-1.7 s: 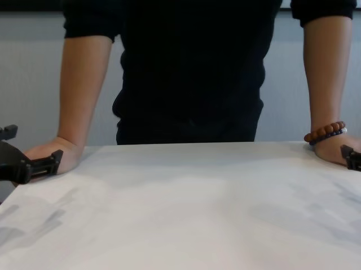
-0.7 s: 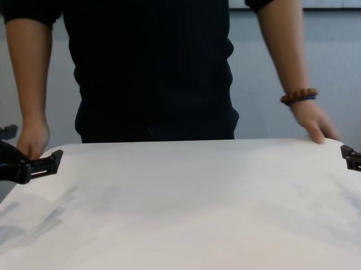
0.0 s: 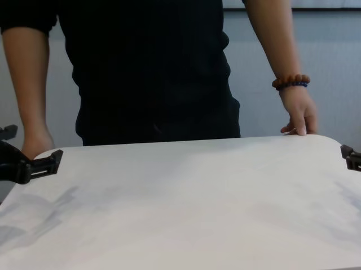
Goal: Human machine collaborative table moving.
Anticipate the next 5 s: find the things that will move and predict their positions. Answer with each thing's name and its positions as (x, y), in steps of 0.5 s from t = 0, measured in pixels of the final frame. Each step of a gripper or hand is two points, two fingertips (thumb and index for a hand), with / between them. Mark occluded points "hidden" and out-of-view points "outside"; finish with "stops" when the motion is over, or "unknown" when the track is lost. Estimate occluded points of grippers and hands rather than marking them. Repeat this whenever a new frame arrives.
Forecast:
left gripper: (15, 128)/(60, 152) (14, 128)/(59, 152) (9, 125)/(49, 147) (0, 119)/(29, 140) outside outside outside outside outside (7, 244)/(9, 269) (32, 240)/(36, 269)
right gripper: (360, 124)/(344, 147) (360, 124)/(344, 147) (360, 124)/(347, 148) (360, 130)/(352, 153) (360, 158)/(351, 182) (360, 214)/(356, 239) outside outside outside outside outside
hand on the left: (31, 163)/(24, 168) (33, 160)/(28, 167) (30, 161)/(28, 169) (28, 165)/(26, 174) (49, 161)/(34, 167) (55, 158)/(33, 169) (71, 155)/(34, 169) (92, 151)/(37, 168) (109, 149)/(39, 167) (107, 149)/(37, 169) (105, 150)/(34, 170)
hand on the right: (302, 134)/(312, 136) (303, 134)/(312, 136) (309, 136)/(319, 138) (319, 140)/(333, 142) (321, 142)/(338, 144) (322, 143)/(340, 146) (323, 143)/(342, 146) (324, 143)/(343, 146) (324, 143)/(344, 146) (322, 143)/(342, 146) (319, 141)/(340, 144)

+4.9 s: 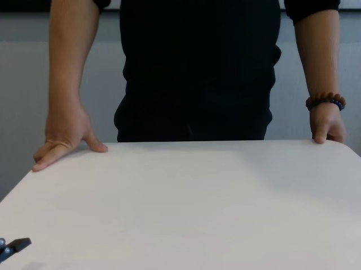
left gripper: (30, 241)/(34, 269) (39, 235)/(44, 269) (48, 229)/(54, 269) (58, 228)/(63, 269) (61, 233)/(67, 269) (59, 236)/(66, 269) (58, 231)/(65, 269) (56, 223)/(64, 269) (55, 219)/(63, 269) stops
right gripper: outside outside (360, 239)/(360, 269) (360, 236)/(360, 269) (360, 230)/(360, 269) (360, 228)/(360, 269) (360, 228)/(359, 269) (360, 225)/(356, 269) (354, 222)/(349, 268) (345, 218)/(339, 265) (339, 215)/(334, 263)
hand on the left: (105, 150)/(34, 170) (104, 150)/(33, 171) (104, 151)/(31, 171) (103, 151)/(30, 172) (85, 152)/(35, 166) (71, 151)/(61, 156) (71, 148)/(76, 152) (69, 144)/(79, 150) (70, 143)/(80, 149) (73, 144)/(81, 149) (75, 145)/(81, 150)
hand on the right: (319, 141)/(340, 145) (318, 141)/(338, 144) (317, 141)/(336, 144) (317, 141)/(338, 144) (331, 142)/(349, 149) (341, 146)/(354, 153) (344, 146)/(349, 151) (351, 143)/(343, 150) (350, 142)/(338, 148) (344, 141)/(332, 146) (340, 141)/(330, 145)

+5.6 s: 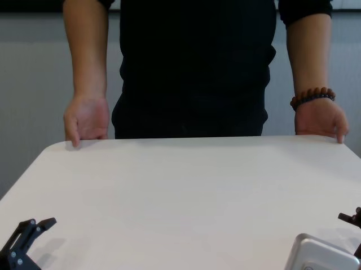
hand on the left: (76, 146)/(81, 150) (77, 147)/(80, 150) (78, 147)/(78, 150) (79, 147)/(77, 150) (79, 147)/(76, 150) (81, 147)/(74, 151) (83, 147)/(72, 151) (85, 147)/(70, 152) (85, 147)/(67, 152) (85, 146)/(63, 152) (85, 146)/(61, 152)
hand on the right: (341, 142)/(330, 146) (341, 142)/(330, 146) (340, 143)/(330, 146) (339, 142)/(328, 146) (337, 141)/(326, 146) (336, 140)/(329, 145) (336, 141)/(336, 144) (335, 141)/(341, 143) (332, 141)/(340, 143) (330, 140)/(338, 142) (329, 140)/(338, 142)

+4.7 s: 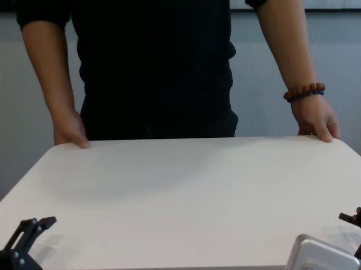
white table: (192, 199) (192, 199) (192, 199) (192, 199) (192, 199) (192, 199) (192, 199) (192, 198) (192, 195) (192, 192) (192, 186)
left gripper: (56, 219)/(64, 269) (57, 221)/(64, 269) (58, 223)/(65, 268) (60, 224)/(66, 267) (63, 232)/(67, 259) (65, 238)/(68, 253) (65, 238)/(68, 253) (65, 237)/(68, 252) (65, 233)/(67, 248) (64, 229)/(67, 244) (67, 219)/(70, 234)
right gripper: (340, 215)/(334, 263) (338, 218)/(333, 260) (337, 221)/(332, 257) (335, 224)/(332, 254) (334, 227)/(331, 249) (333, 229)/(331, 245) (333, 229)/(331, 245) (333, 229)/(330, 245) (331, 225)/(329, 241) (329, 221)/(327, 237) (328, 214)/(325, 230)
hand on the left: (85, 146)/(62, 152) (86, 146)/(61, 152) (86, 145)/(60, 152) (87, 145)/(59, 152) (80, 146)/(71, 151) (72, 146)/(81, 150) (68, 141)/(78, 148) (68, 142)/(78, 147) (69, 140)/(78, 144) (70, 138)/(77, 141) (72, 133)/(79, 137)
hand on the right: (329, 140)/(338, 142) (328, 140)/(338, 142) (328, 140)/(338, 142) (328, 140)/(338, 142) (328, 141)/(338, 142) (332, 143)/(341, 143) (360, 159)/(360, 165) (360, 177)/(360, 182) (360, 174)/(360, 179) (360, 172)/(360, 177) (360, 169)/(360, 173)

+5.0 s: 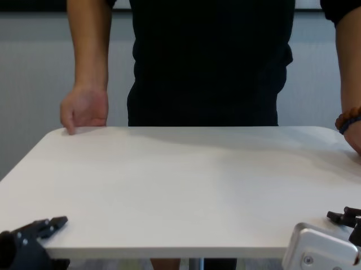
white table: (192, 186) (193, 174) (194, 168) (194, 163) (194, 160) (195, 157) (196, 155) stops
left gripper: (67, 219)/(70, 234) (70, 206)/(73, 222) (72, 200)/(74, 215) (72, 196)/(75, 211) (75, 191)/(78, 206) (78, 186)/(81, 201) (82, 181)/(85, 196) stops
right gripper: (328, 214)/(325, 230) (323, 205)/(320, 221) (316, 197)/(314, 213) (310, 192)/(308, 208) (309, 189)/(307, 205) (310, 187)/(308, 203) (312, 186)/(309, 201) (311, 186)/(308, 202) (310, 186)/(307, 202) stops
hand on the left: (72, 133)/(79, 137) (74, 121)/(81, 125) (73, 117)/(79, 121) (71, 111)/(73, 117) (72, 107)/(71, 113) (75, 103)/(72, 109) (78, 98)/(73, 105) (80, 99)/(66, 104) (82, 99)/(59, 102) (73, 105)/(50, 107) (57, 115)/(38, 118)
hand on the right: (360, 169)/(360, 173) (360, 161)/(360, 165) (360, 157)/(360, 161) (360, 153)/(360, 156) (360, 152)/(360, 155) (360, 153)/(360, 156) (360, 154)/(360, 157) (360, 155)/(360, 158) stops

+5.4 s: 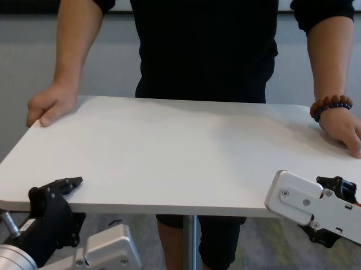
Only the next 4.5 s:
white table: (197, 155) (198, 153) (199, 149) (199, 147) (199, 147) (198, 147) (198, 147) (198, 147) (199, 146) (200, 145)
left gripper: (82, 179)/(85, 194) (84, 177)/(87, 193) (88, 173)/(91, 188) (90, 170)/(93, 185) (90, 171)/(93, 186) (90, 174)/(92, 189) (90, 174)/(92, 189) (90, 173)/(92, 188) (86, 175)/(95, 204) (82, 174)/(99, 217)
right gripper: (307, 184)/(305, 200) (306, 181)/(303, 196) (307, 178)/(304, 194) (306, 177)/(304, 193) (306, 177)/(303, 192) (304, 177)/(301, 193) (304, 177)/(301, 193) (305, 177)/(302, 193) (304, 176)/(293, 208) (305, 173)/(287, 219)
hand on the left: (43, 124)/(29, 126) (45, 124)/(31, 126) (49, 119)/(35, 121) (52, 116)/(37, 118) (52, 117)/(37, 119) (51, 119)/(36, 121) (51, 118)/(36, 120) (51, 118)/(36, 120) (52, 116)/(37, 118) (53, 116)/(38, 117)
hand on the right: (358, 156)/(360, 156) (357, 153)/(360, 153) (357, 151)/(360, 151) (357, 151)/(360, 151) (356, 150)/(360, 150) (355, 149)/(360, 149) (355, 148)/(360, 148) (355, 149)/(360, 149) (357, 148)/(360, 148) (359, 147)/(360, 147)

